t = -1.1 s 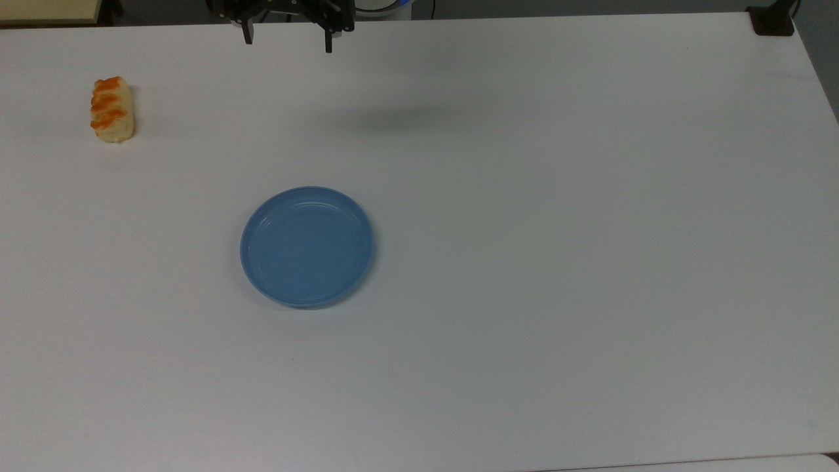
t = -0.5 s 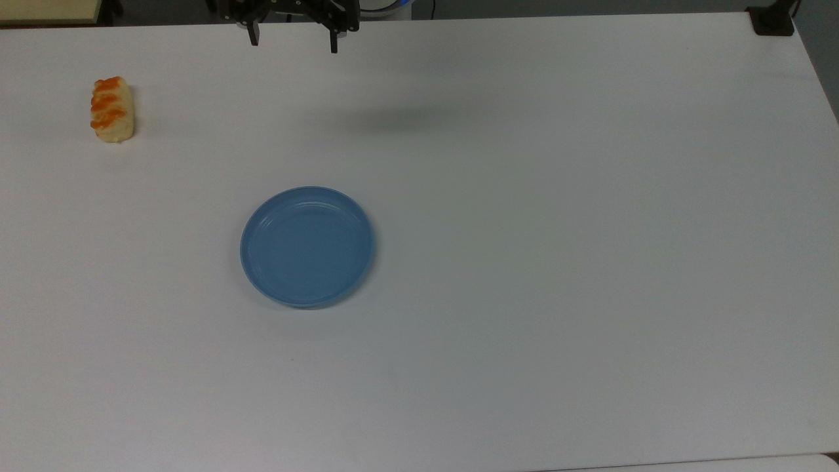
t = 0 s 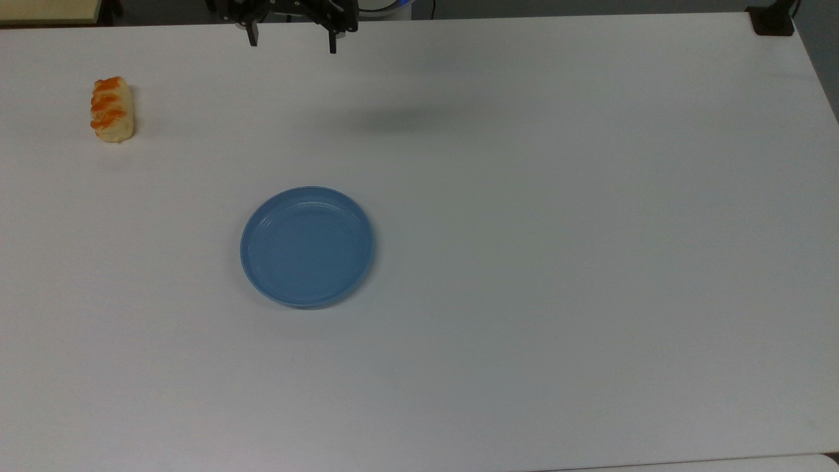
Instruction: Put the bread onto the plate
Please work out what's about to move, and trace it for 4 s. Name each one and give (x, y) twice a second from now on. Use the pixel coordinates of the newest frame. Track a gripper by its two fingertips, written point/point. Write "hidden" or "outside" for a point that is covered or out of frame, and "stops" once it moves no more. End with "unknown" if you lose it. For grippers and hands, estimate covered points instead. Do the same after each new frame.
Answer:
toasted bread loaf: (113, 110) (113, 110) (113, 110) (113, 110) (120, 110) (170, 110) (247, 122) (281, 171) (318, 249)
gripper: (257, 41)/(329, 47) (148, 60)/(216, 63) (95, 79)/(155, 77) (84, 102)/(141, 102) (100, 107)/(127, 107) (161, 101)/(180, 99) (243, 117)/(262, 114) (269, 163)/(290, 164) (298, 238)/(338, 244)

